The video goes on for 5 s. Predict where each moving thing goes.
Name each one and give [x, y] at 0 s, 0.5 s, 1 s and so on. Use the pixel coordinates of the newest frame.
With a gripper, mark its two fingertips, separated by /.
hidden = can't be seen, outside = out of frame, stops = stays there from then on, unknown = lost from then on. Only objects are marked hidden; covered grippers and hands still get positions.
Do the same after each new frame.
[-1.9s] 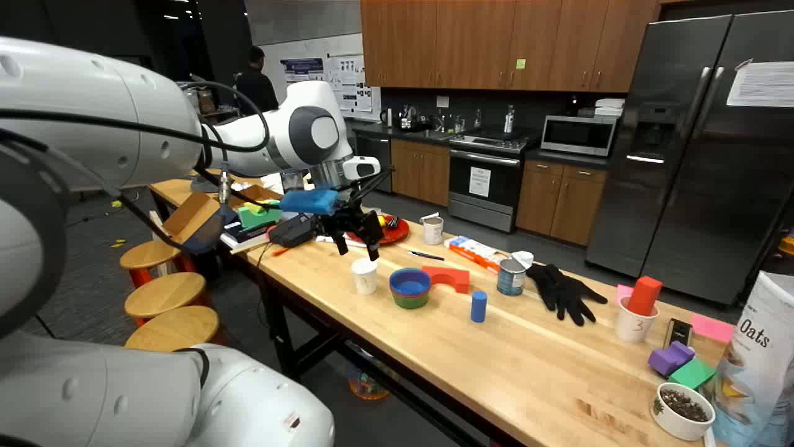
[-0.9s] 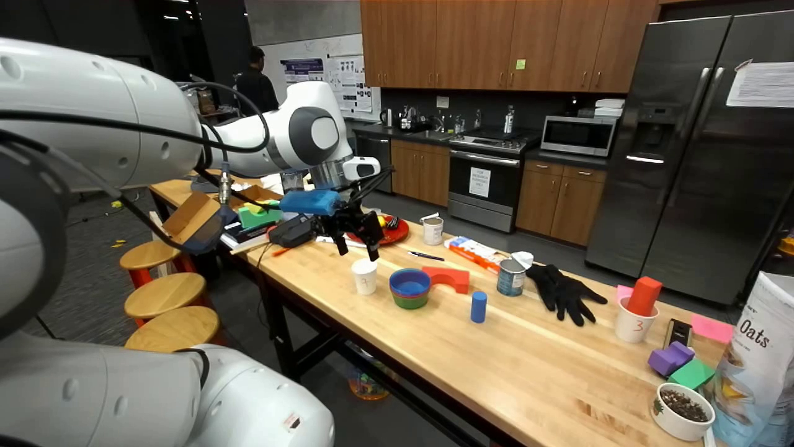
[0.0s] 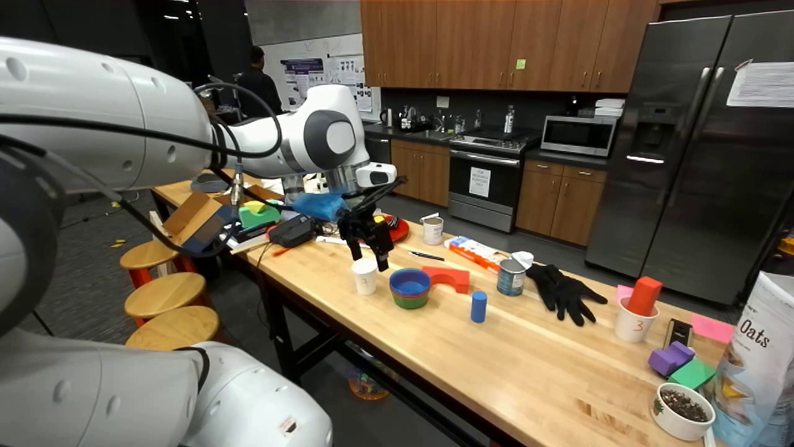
gripper: [386, 271]/[362, 261] [406, 285]/[386, 269] [427, 293]/[409, 273] [428, 297]/[412, 278] [436, 304]/[427, 282] [469, 313]/[467, 288] [464, 294]/[455, 268] [459, 306]/[451, 281] [486, 318]/[482, 291] [490, 308]/[485, 282] [487, 299]/[482, 273]

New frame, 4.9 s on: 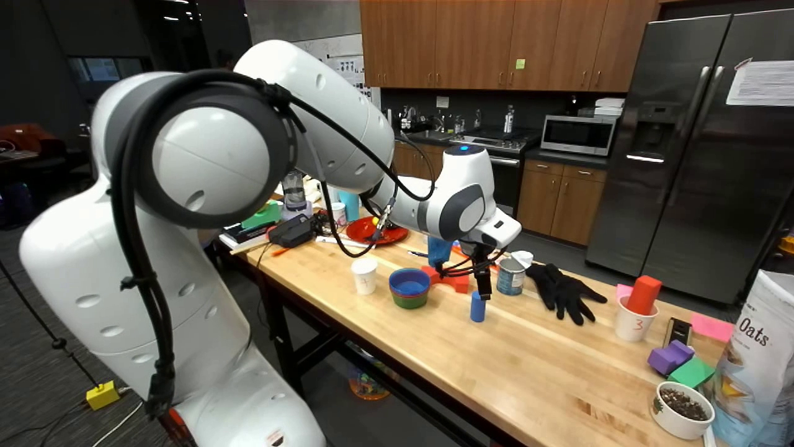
gripper: [487, 299]/[482, 273] [488, 300]/[482, 274] [485, 305]/[480, 279] [480, 306]/[476, 281] [483, 305]/[478, 280] [482, 302]/[477, 278] [476, 303]/[471, 280] [471, 304]/[468, 290] [468, 298]/[468, 297] [473, 298]/[471, 290] [477, 300]/[471, 281]

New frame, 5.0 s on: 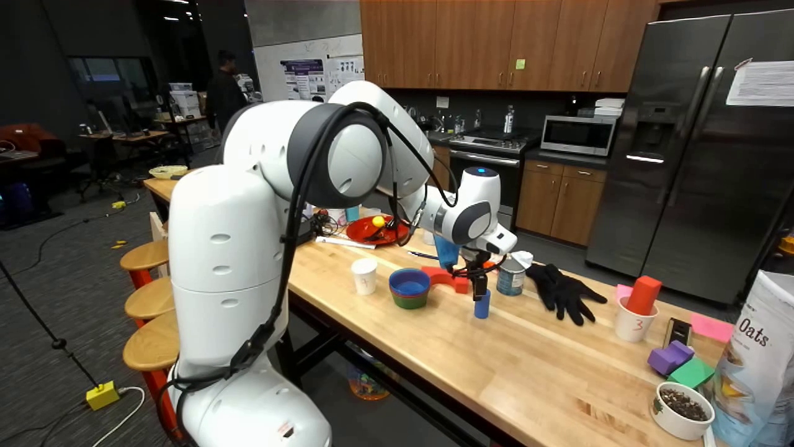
blue cylinder block: [481, 304] [481, 303] [482, 303] [483, 304] [484, 304] [491, 280] [499, 256] [470, 251] [443, 260] [422, 266] [413, 272]
gripper: [477, 300]/[471, 281] [484, 306]/[476, 284] [487, 310]/[479, 289] [482, 307]/[479, 297] [484, 305]/[480, 296] [510, 284]/[505, 274] [499, 259]/[492, 248] [470, 256]/[463, 246] [444, 265]/[437, 254] [413, 271]/[407, 260] [408, 275]/[403, 263]

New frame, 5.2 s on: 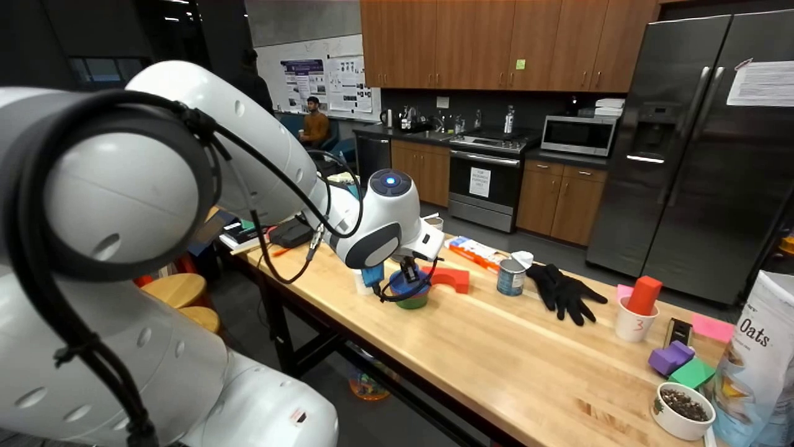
gripper: [411, 280]/[406, 268] [424, 280]/[419, 267] [423, 264]/[417, 252] [409, 272]/[404, 260] [413, 284]/[402, 260] [417, 282]/[404, 255] [425, 275]/[412, 248] [453, 278]/[438, 252] [471, 283]/[454, 258] [476, 272]/[459, 247] [493, 244]/[471, 224]

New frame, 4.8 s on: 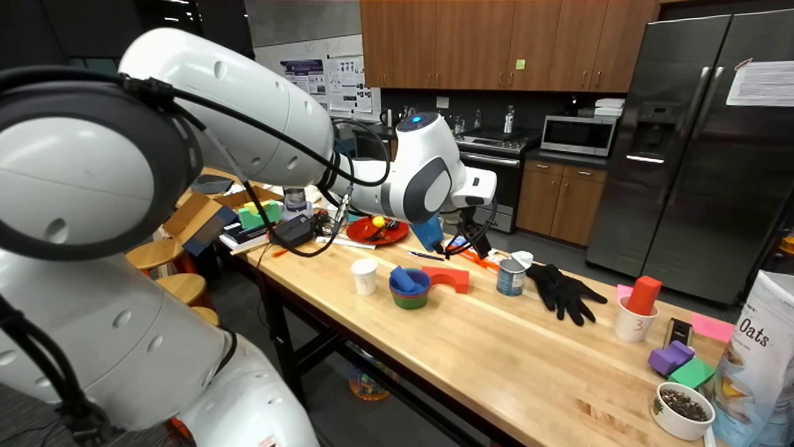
gripper: [485, 257]/[465, 234] [509, 220]/[483, 205] [547, 158]/[512, 153] [558, 113]/[518, 120] [561, 114]/[520, 120] [561, 114]/[520, 120] [560, 114]/[520, 121] [517, 136]/[482, 133] [489, 163]/[458, 154] [476, 181]/[447, 171] [464, 199]/[436, 188]

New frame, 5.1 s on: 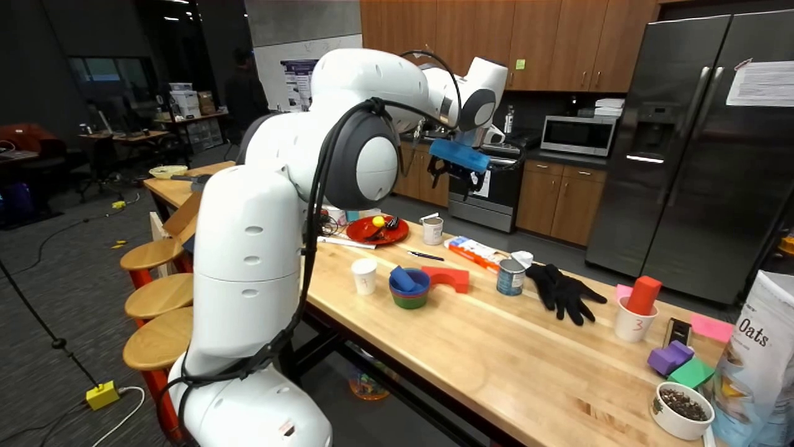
gripper: [463, 201]/[435, 190] [471, 209]/[443, 199] [473, 211]/[445, 201] [473, 211]/[445, 201] [467, 226]/[441, 215] [464, 245]/[439, 233] [461, 255]/[437, 243] [455, 264]/[432, 251] [448, 275]/[425, 262] [445, 280]/[422, 266] [437, 279]/[424, 271]

